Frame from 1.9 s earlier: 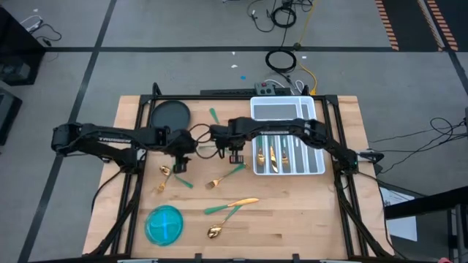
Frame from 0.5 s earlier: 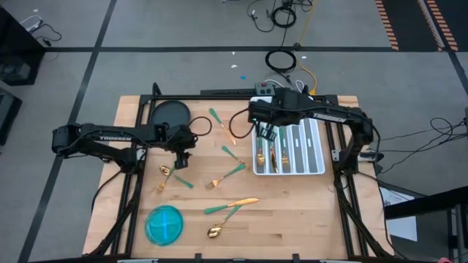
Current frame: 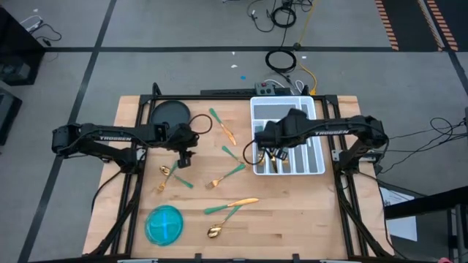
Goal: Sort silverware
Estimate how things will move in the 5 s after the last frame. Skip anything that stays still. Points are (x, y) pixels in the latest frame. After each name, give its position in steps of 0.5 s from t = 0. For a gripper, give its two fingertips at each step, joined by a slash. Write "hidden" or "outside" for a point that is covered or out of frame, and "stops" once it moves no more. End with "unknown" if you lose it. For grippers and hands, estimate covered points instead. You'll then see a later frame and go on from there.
robot's left gripper: (195, 145)/(196, 153) (200, 144)/(202, 152) (200, 143)/(202, 152) (201, 145)/(202, 153) (208, 140)/(209, 148) (202, 129)/(203, 137) (201, 128)/(201, 137) (203, 137)/(201, 146) (221, 139)/(219, 148) (219, 109)/(218, 117) (220, 117)/(217, 124)
robot's right gripper: (287, 131)/(287, 131) (278, 128)/(278, 128) (277, 130)/(277, 130) (279, 137)/(279, 137) (276, 147)/(276, 147) (270, 165)/(270, 165) (269, 167)/(269, 167) (270, 162)/(271, 160) (273, 155)/(278, 148) (275, 163)/(279, 154) (276, 169)/(279, 160)

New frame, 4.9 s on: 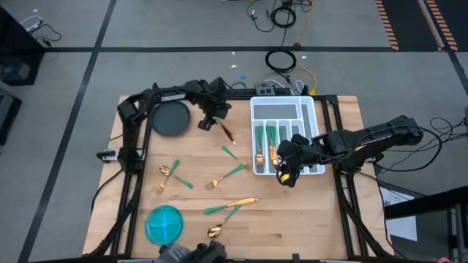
green-handled gold knife: (222, 126) (220, 124) (221, 124) (223, 127) (232, 128) (246, 127) (259, 127) (268, 138) (271, 145) (272, 148) (273, 150)
robot's left gripper: (220, 116)/(216, 123) (221, 120)/(217, 126) (219, 126)/(219, 126) (220, 127)/(219, 128) (224, 126)/(223, 127) (246, 127)/(246, 128) (259, 121)/(259, 121) (262, 126)/(262, 127) (269, 133)/(268, 133) (270, 139)/(269, 139) (271, 144)/(270, 144)
robot's right gripper: (276, 168)/(279, 159) (276, 169)/(279, 160) (276, 169)/(280, 160) (273, 165)/(278, 156) (277, 161)/(282, 152) (298, 171)/(303, 163) (300, 173)/(305, 165) (301, 175)/(306, 168) stops

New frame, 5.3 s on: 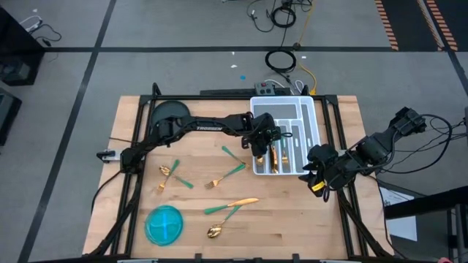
robot's left gripper: (270, 145)/(270, 145) (272, 140)/(271, 140) (272, 140)/(271, 140) (271, 140)/(269, 141) (271, 138)/(269, 139) (272, 138)/(270, 139) (271, 137)/(269, 138) (272, 138)/(270, 140) (278, 131)/(276, 132) (273, 136)/(271, 138) (236, 137)/(234, 139)
robot's right gripper: (299, 177)/(303, 169) (299, 178)/(303, 169) (299, 178)/(303, 169) (298, 178)/(302, 170) (298, 179)/(301, 171) (292, 165)/(298, 157) (286, 169)/(293, 159) stops

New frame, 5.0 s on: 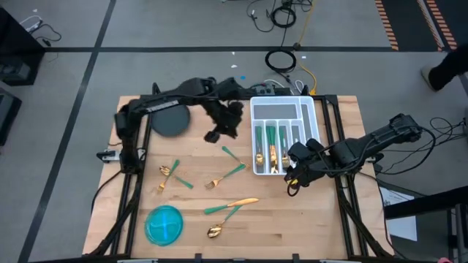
green-handled gold knife: (231, 205) (231, 205) (231, 205) (231, 205) (231, 205) (231, 203) (232, 202) (229, 192) (231, 174) (249, 150) (264, 145)
robot's left gripper: (236, 137)/(234, 139) (201, 157)/(200, 160) (164, 137)/(162, 140) (144, 132)/(143, 136) stops
robot's right gripper: (283, 168)/(291, 158) (258, 181)/(263, 170) (231, 193)/(233, 181) (228, 208)/(227, 195) (227, 211)/(226, 199) (232, 204)/(232, 204) (229, 202)/(229, 202) (226, 190)/(226, 190) (229, 171)/(229, 171) (246, 146)/(246, 146) (274, 136)/(274, 136)

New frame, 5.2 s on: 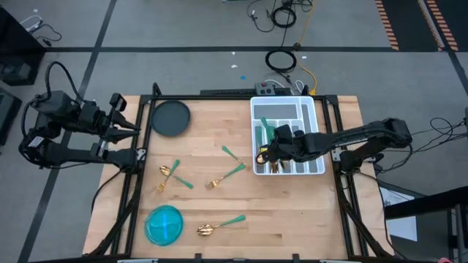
robot's left gripper: (142, 129)/(141, 133) (143, 127)/(142, 131) (143, 127)/(142, 131) (143, 127)/(142, 131) (143, 127)/(142, 131) (143, 128)/(142, 131) (175, 133)/(174, 136) (175, 155)/(176, 157) (166, 176)/(168, 177) (175, 192)/(179, 196) (162, 181)/(168, 186)
robot's right gripper: (272, 139)/(272, 139) (273, 136)/(273, 136) (271, 134)/(271, 134) (273, 141)/(273, 141) (273, 145)/(273, 145) (270, 146)/(275, 146) (263, 133)/(271, 129) (285, 131)/(293, 124) (288, 138)/(295, 129) (288, 140)/(295, 130) (288, 142)/(294, 131)

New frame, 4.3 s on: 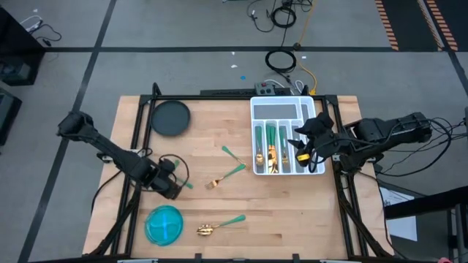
small green-handled gold fork: (168, 177) (168, 177) (168, 177) (170, 177) (175, 180) (189, 164) (220, 128) (257, 126) (274, 129) (278, 135) (282, 141)
robot's left gripper: (166, 184)/(169, 186) (160, 183)/(166, 187) (163, 181)/(169, 185) (165, 183)/(166, 183) (171, 186)/(171, 186) (187, 174)/(187, 174) (221, 135)/(221, 135) (260, 130)/(260, 130) (285, 131)/(285, 131) (286, 140)/(286, 140) (287, 141)/(287, 141)
robot's right gripper: (288, 140)/(294, 130) (288, 142)/(294, 131) (287, 143)/(294, 132) (286, 143)/(293, 133) (287, 142)/(294, 132) (302, 138)/(310, 129) (311, 137)/(318, 127) (315, 135)/(323, 126) (315, 132)/(323, 123) stops

